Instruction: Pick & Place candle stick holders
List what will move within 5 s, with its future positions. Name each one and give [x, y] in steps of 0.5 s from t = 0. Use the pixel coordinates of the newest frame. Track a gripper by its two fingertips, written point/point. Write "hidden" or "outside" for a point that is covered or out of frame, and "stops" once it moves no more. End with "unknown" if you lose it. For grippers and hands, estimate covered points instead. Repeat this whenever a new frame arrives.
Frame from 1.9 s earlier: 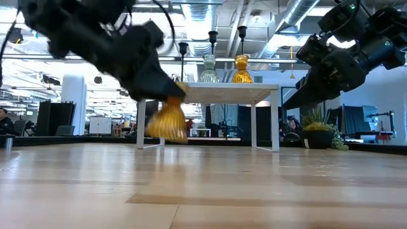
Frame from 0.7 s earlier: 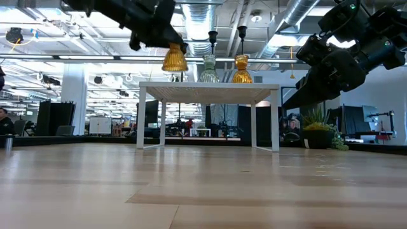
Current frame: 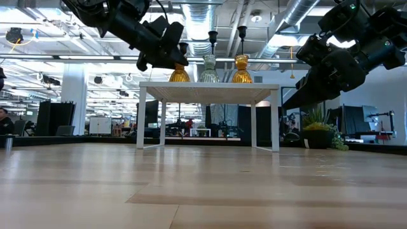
robot's left gripper: [181, 69]/[187, 65] [182, 68]/[188, 65] [182, 69]/[187, 66] [180, 72]/[186, 69] [180, 68]/[187, 65] [172, 50]/[180, 44] [157, 40]/[160, 36] [149, 45]/[149, 45] [140, 36]/[140, 36] stops
robot's right gripper: [283, 108]/[283, 108] [283, 108]/[283, 108] [283, 108]/[283, 108] [283, 108]/[283, 108] [283, 109]/[283, 109] [285, 111]/[285, 111] [281, 105]/[281, 105] [260, 72]/[260, 72] [234, 53]/[234, 53] [223, 57]/[223, 57] [225, 59]/[225, 59]

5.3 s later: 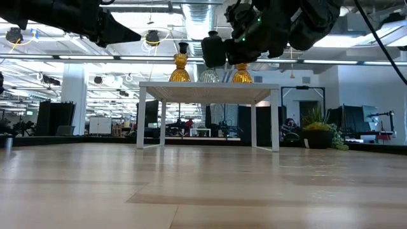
robot's right gripper: [229, 60]/[229, 60] [238, 62]/[238, 62] [240, 61]/[240, 61] [212, 50]/[212, 50] [202, 54]/[202, 54] [203, 56]/[203, 56] [208, 58]/[208, 58] [210, 59]/[210, 59] [220, 49]/[220, 49] [227, 61]/[227, 61] [236, 62]/[236, 62]

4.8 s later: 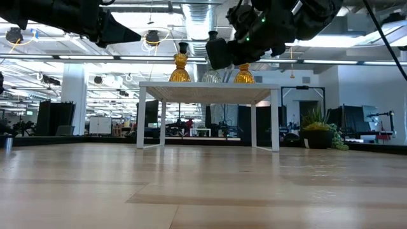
robot's left gripper: [140, 38]/[140, 38] [140, 38]/[140, 38] [140, 39]/[140, 38] [140, 39]/[140, 39] [165, 39]/[165, 39] [189, 55]/[189, 55] [192, 60]/[192, 60] [186, 62]/[186, 62] [185, 63]/[185, 63] [175, 33]/[175, 33] [152, 32]/[152, 32]
robot's right gripper: [232, 61]/[232, 61] [239, 62]/[239, 62] [238, 39]/[238, 39] [278, 62]/[278, 62] [274, 68]/[274, 68] [276, 68]/[276, 68] [276, 68]/[276, 68] [276, 68]/[276, 68] [276, 68]/[276, 68] [270, 75]/[270, 75] [267, 61]/[267, 61]

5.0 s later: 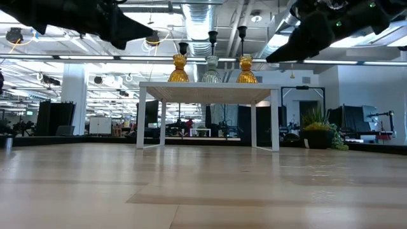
robot's left gripper: [152, 32]/[152, 32] [139, 34]/[139, 34] [117, 34]/[117, 34] [116, 40]/[115, 39] [115, 40]/[115, 40] [115, 40]/[115, 40] [115, 41]/[115, 40] [115, 40]/[115, 40] [115, 38]/[115, 38] [115, 60]/[115, 60] [114, 71]/[114, 71]
robot's right gripper: [267, 61]/[267, 61] [280, 64]/[280, 64] [288, 57]/[288, 57] [291, 59]/[291, 59] [304, 39]/[304, 39] [315, 44]/[315, 44] [311, 67]/[311, 67] [317, 62]/[317, 62] stops

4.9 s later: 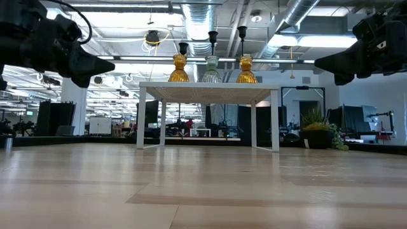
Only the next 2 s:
robot's left gripper: [114, 69]/[114, 69] [114, 86]/[114, 85] [112, 103]/[112, 103] [110, 111]/[110, 111] [110, 110]/[110, 110]

